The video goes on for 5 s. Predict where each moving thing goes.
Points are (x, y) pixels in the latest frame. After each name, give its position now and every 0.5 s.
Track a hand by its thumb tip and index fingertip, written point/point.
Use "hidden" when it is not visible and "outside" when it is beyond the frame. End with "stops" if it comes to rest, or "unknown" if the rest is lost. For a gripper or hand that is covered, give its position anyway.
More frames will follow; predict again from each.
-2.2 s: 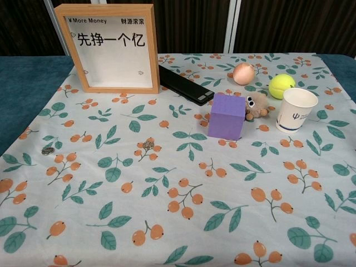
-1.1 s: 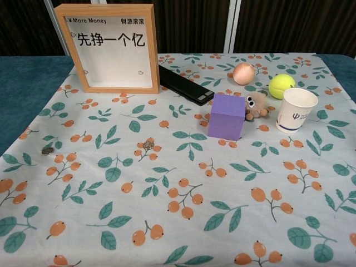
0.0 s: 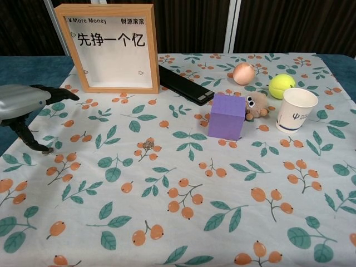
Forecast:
silver coin: (48, 151) (48, 151) (48, 151) (48, 151) (48, 151) (48, 150) (49, 149) (50, 148) (40, 124) (31, 101) hidden
five-fingered robot hand: (48, 150)/(78, 98) (46, 152)/(77, 101) (45, 153)/(77, 103) (46, 155)/(77, 105) (47, 155)/(75, 113) (49, 155)/(68, 130) (51, 154)/(58, 144) (50, 151)/(52, 146) (41, 127)/(41, 123) (31, 103)/(32, 100) outside

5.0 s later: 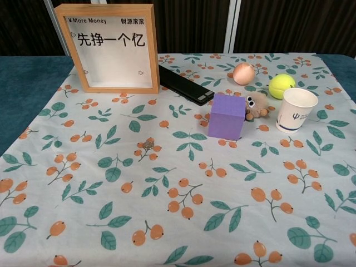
silver coin: hidden hidden hidden hidden (103, 1) (104, 1) (106, 2) (107, 2) (108, 2) (115, 44) (123, 85)
robot's left hand: outside outside outside (98, 2) (103, 7) (104, 7) (106, 9) (107, 8) (106, 9) (110, 9) outside

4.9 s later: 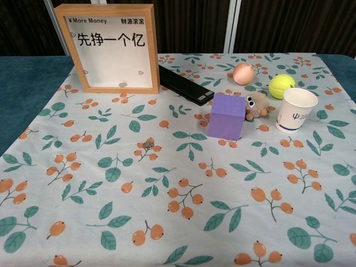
five-fingered robot hand: outside outside (96, 85)/(133, 53) (139, 126)/(171, 103) (149, 143)/(172, 125) (143, 146)/(159, 133) (136, 146)/(151, 136) (133, 149)/(148, 139) (135, 151)/(150, 142) (137, 152)/(150, 143) (139, 152)/(151, 144)

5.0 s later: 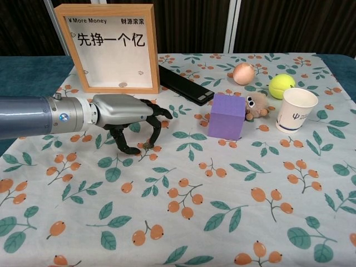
silver coin: (149, 146) (149, 146) (149, 146) (148, 146) (148, 145) (148, 144) (150, 141) (153, 115) hidden hidden hidden
five-fingered robot hand: (139, 152)/(151, 144) (142, 150)/(151, 144) (145, 149)/(151, 144) (145, 149)/(150, 143) (145, 148)/(150, 143) (146, 146)/(150, 142) (149, 142)/(153, 140) (152, 117)/(156, 115) outside outside outside

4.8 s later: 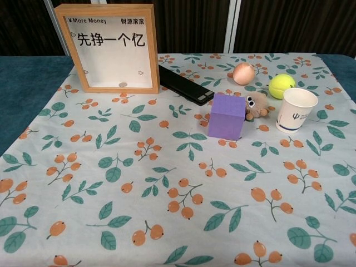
silver coin: hidden hidden hidden (105, 0) (106, 0) (108, 2) (109, 2) (109, 2) (110, 3) (137, 80) (147, 83)
five-fingered robot hand: outside outside outside (103, 1)/(108, 0) (104, 1)/(109, 0) (106, 2)/(111, 0) (107, 2)/(112, 0) (107, 2)/(112, 0) (109, 3)/(113, 0) (109, 2)/(116, 0) outside

